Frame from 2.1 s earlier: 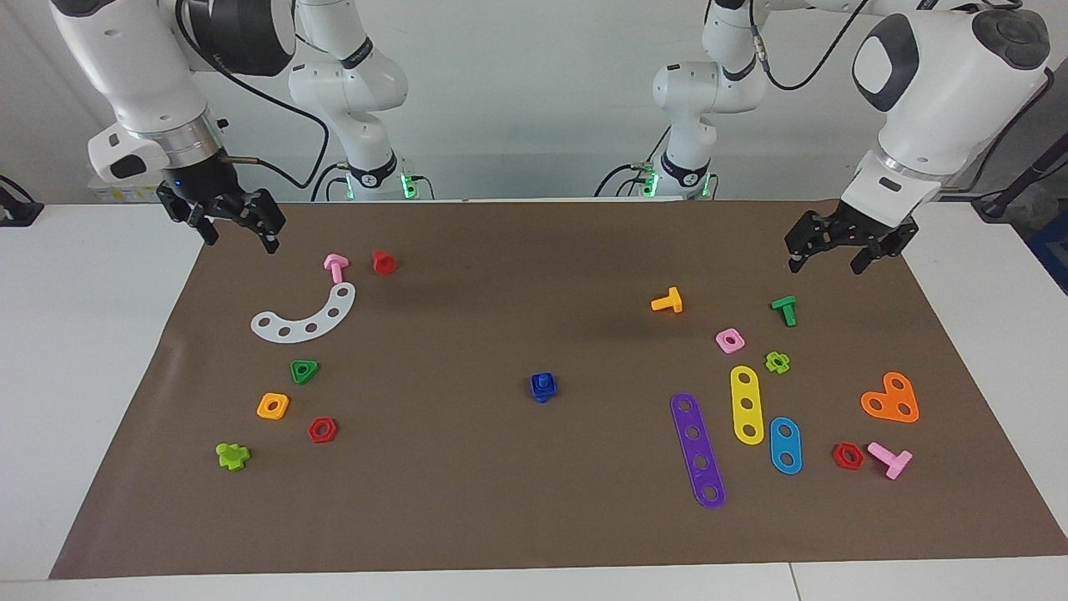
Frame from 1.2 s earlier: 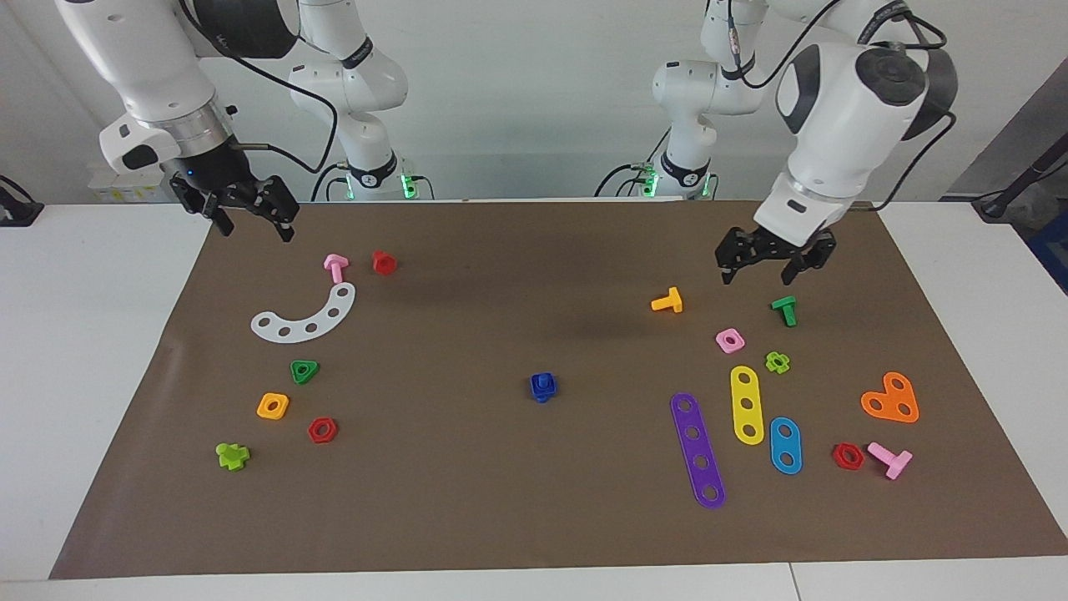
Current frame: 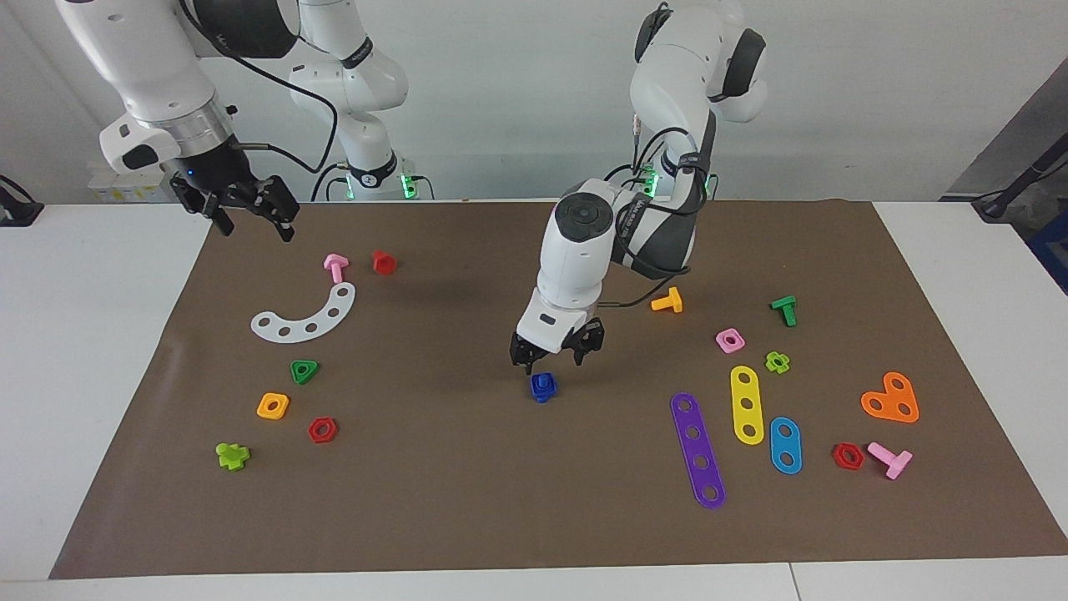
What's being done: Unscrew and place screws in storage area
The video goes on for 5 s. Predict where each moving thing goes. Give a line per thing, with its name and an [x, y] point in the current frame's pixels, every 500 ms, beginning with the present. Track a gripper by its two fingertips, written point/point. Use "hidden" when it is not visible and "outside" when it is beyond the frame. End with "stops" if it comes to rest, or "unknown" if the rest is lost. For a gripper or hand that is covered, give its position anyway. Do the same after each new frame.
blue square nut: [542, 384] [542, 384] [542, 384] [542, 384] [542, 384] [544, 384] [544, 383] [545, 382] [545, 381] [545, 377] [597, 382]
robot's left gripper: [528, 370]/[574, 361] [517, 387]/[559, 380] [534, 401]/[570, 394] [529, 398]/[564, 392] [530, 393]/[563, 388] [532, 389]/[562, 383] [530, 388]/[559, 383] [533, 388]/[556, 384] [533, 388]/[556, 384] [535, 381]/[557, 376] [583, 383]/[607, 377]

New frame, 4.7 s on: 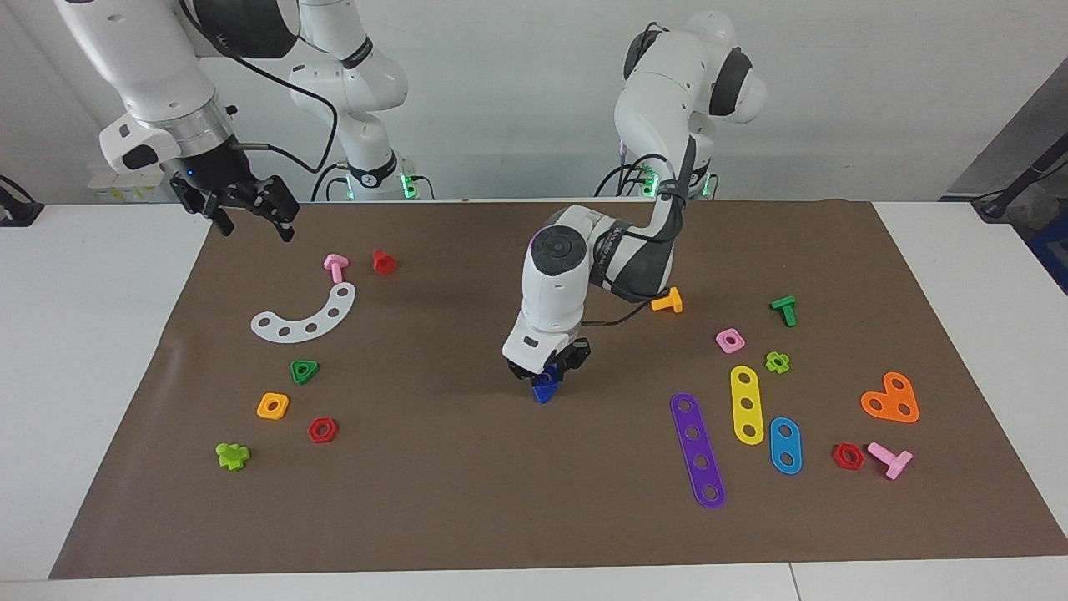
blue square nut: [546, 376] [633, 384] [659, 371] [681, 359] stops
blue triangle-head screw: [544, 389] [544, 389] [544, 389] [544, 389] [544, 389] [544, 389] [544, 389] [544, 389] [540, 389] [506, 385] [388, 380]
robot's left gripper: [548, 379]/[572, 373] [630, 384]/[654, 381] [675, 372]/[698, 373] [671, 358]/[693, 360] [678, 355]/[721, 358] [741, 329]/[790, 328] [784, 287]/[835, 283] [802, 263]/[854, 259] [792, 261]/[846, 259] [800, 238]/[858, 237] [796, 238]/[853, 237]
robot's right gripper: [230, 231]/[287, 237] [230, 231]/[286, 237] [243, 239]/[301, 243] [383, 293]/[438, 296] [484, 351]/[534, 352] [528, 389]/[575, 387] [528, 394]/[560, 393] [529, 388]/[552, 387] [537, 388]/[546, 388] [465, 381]/[477, 381] [326, 372]/[337, 371]

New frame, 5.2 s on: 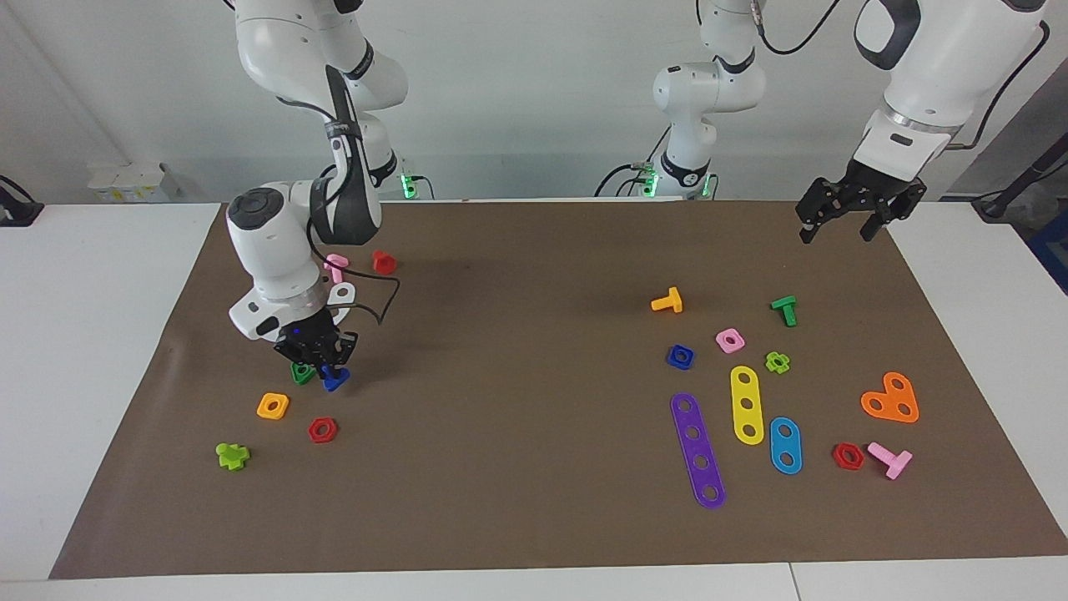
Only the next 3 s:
robot's right gripper: [325, 375]/[336, 375] [325, 370]/[337, 369] [281, 345]/[331, 346] [211, 253]/[268, 259] [192, 212]/[249, 219] [197, 214]/[258, 220] [207, 215]/[267, 220]

